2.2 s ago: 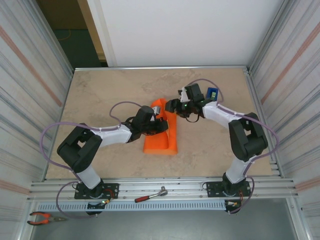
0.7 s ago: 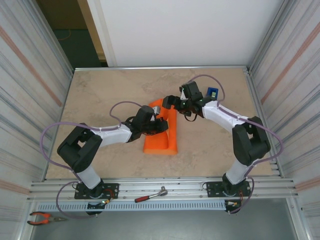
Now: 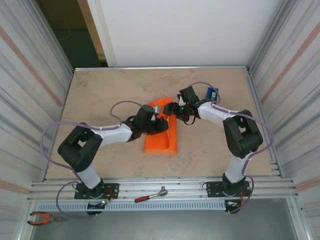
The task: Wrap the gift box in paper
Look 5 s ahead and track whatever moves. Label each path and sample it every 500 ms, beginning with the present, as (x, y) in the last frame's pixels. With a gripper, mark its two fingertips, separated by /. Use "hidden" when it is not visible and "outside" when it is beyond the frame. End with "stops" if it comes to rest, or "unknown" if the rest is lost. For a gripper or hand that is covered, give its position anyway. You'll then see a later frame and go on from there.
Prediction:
robot's left gripper: (168, 126)/(169, 126) (169, 126)/(171, 126) (158, 121)/(164, 119) (144, 123)/(151, 122) (146, 126)/(153, 125) stops
robot's right gripper: (165, 112)/(176, 116) (167, 114)/(174, 117) (167, 114)/(172, 117) (167, 115)/(172, 117) (167, 115)/(172, 117) (167, 115)/(172, 117) (167, 114)/(172, 116) (171, 102)/(180, 108) (212, 96)/(217, 103) (212, 100)/(215, 104) (212, 102)/(214, 105)

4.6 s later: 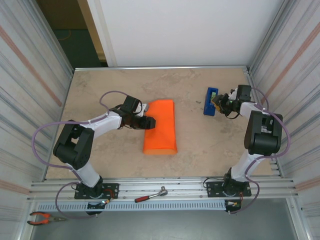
robot's right gripper: (212, 101)/(214, 105) (212, 102)/(214, 104) (213, 103)/(213, 103) (211, 100)/(211, 100) (211, 106)/(211, 106) (211, 111)/(211, 111) (208, 108)/(211, 114) (211, 109)/(216, 117) (213, 101)/(216, 106) (211, 101)/(214, 104) (211, 102)/(212, 103)

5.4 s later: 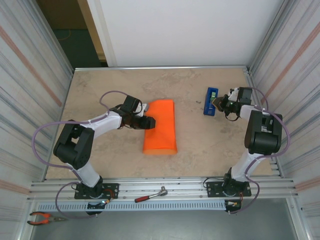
piece of clear tape: (211, 105) (210, 103) (210, 108) (210, 111) (210, 112) (210, 112) (206, 114) (194, 109) (177, 107) (174, 111) (172, 116)
robot's right gripper: (212, 102)/(212, 102) (210, 102)/(210, 102) (209, 109)/(209, 109) (211, 113)/(211, 113) (211, 113)/(211, 113) (209, 112)/(209, 112) (205, 115)/(205, 115) (193, 107)/(193, 107) (178, 108)/(178, 108) (172, 113)/(172, 113) (171, 116)/(171, 116)

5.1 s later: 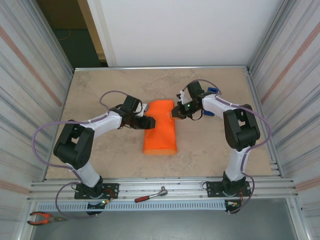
robot's right gripper: (171, 117)/(171, 117) (169, 116)/(171, 117) (169, 116)/(171, 116) (169, 115)/(172, 116) (168, 115)/(173, 116) (166, 114)/(173, 116) (165, 114)/(174, 116) (165, 114)/(174, 116) (170, 115)/(180, 117) (173, 114)/(178, 115) (171, 114)/(171, 114)

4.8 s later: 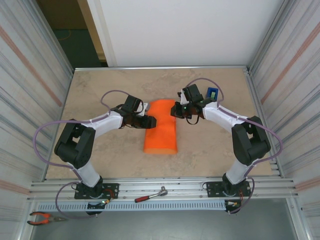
robot's right gripper: (171, 113)/(171, 113) (173, 119)/(173, 119) (177, 120)/(177, 120) (176, 121)/(176, 121) (177, 122)/(177, 122) (178, 125)/(181, 126) (180, 130)/(181, 130) (177, 129)/(177, 129) (180, 123)/(180, 123) (171, 120)/(171, 120) (173, 116)/(176, 117)

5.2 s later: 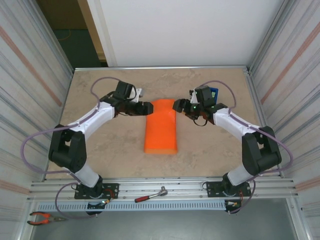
robot's left gripper: (143, 111)/(153, 111) (142, 110)/(152, 108) (149, 111)/(155, 109) (147, 110)/(154, 108) (137, 104)/(146, 102) (142, 134)/(153, 135) (140, 140)/(151, 142) (141, 138)/(152, 140) (142, 138)/(152, 140) (146, 138)/(153, 140) (147, 137)/(153, 139)
robot's right gripper: (173, 107)/(182, 112) (170, 104)/(182, 110) (169, 109)/(174, 112) (165, 103)/(175, 109) (174, 106)/(188, 112) (168, 135)/(184, 136) (167, 136)/(180, 138) (168, 138)/(181, 140) (170, 140)/(180, 141) (169, 138)/(177, 139) (173, 138)/(175, 138)

